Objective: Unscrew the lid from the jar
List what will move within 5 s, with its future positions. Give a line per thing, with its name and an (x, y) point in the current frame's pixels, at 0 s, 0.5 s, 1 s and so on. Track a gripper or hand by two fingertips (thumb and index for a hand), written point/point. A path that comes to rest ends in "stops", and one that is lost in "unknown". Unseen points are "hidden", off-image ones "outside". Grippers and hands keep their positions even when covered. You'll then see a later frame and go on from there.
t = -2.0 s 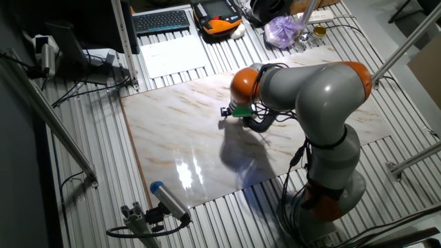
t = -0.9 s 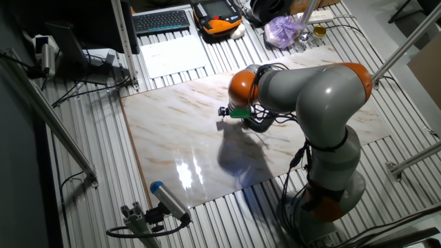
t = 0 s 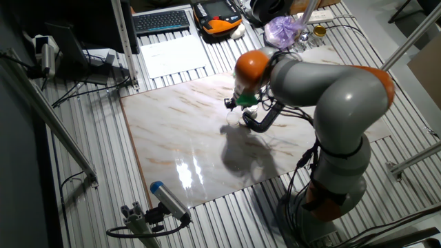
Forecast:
human hand: outside outside outside outside outside outside outside (145, 6)/(148, 10) (152, 1)/(155, 5) (152, 1)/(155, 5) (155, 3)/(157, 8)
gripper: (232, 108)/(241, 108) (239, 104)/(241, 103) (244, 99)/(244, 99) (248, 96)/(248, 96) (252, 93)/(252, 93) (258, 89)/(258, 89) (261, 88)/(261, 88) stops

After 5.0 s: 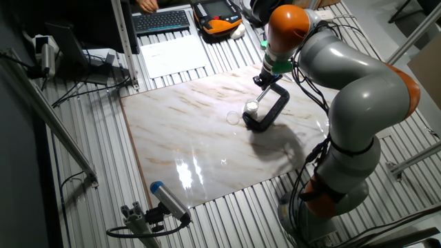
human hand: (155, 3)/(157, 8) (174, 7)/(176, 14) (160, 8)/(162, 17) (155, 10)/(156, 19) (154, 12)/(155, 21) (174, 8)/(175, 16) (178, 6)/(179, 15) outside outside outside outside

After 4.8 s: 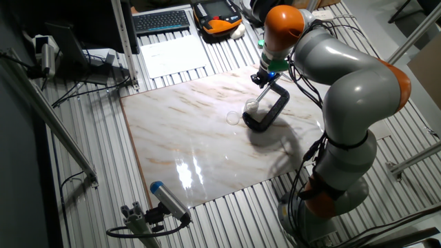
human hand: outside outside outside outside outside outside (161, 1)/(159, 5) (174, 6)/(176, 14) stops

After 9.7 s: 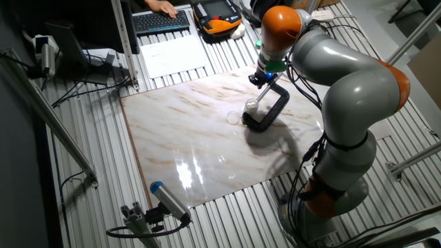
human hand: (175, 9)/(175, 17) (170, 5)/(169, 11) (166, 1)/(165, 6) outside outside outside outside outside outside outside outside

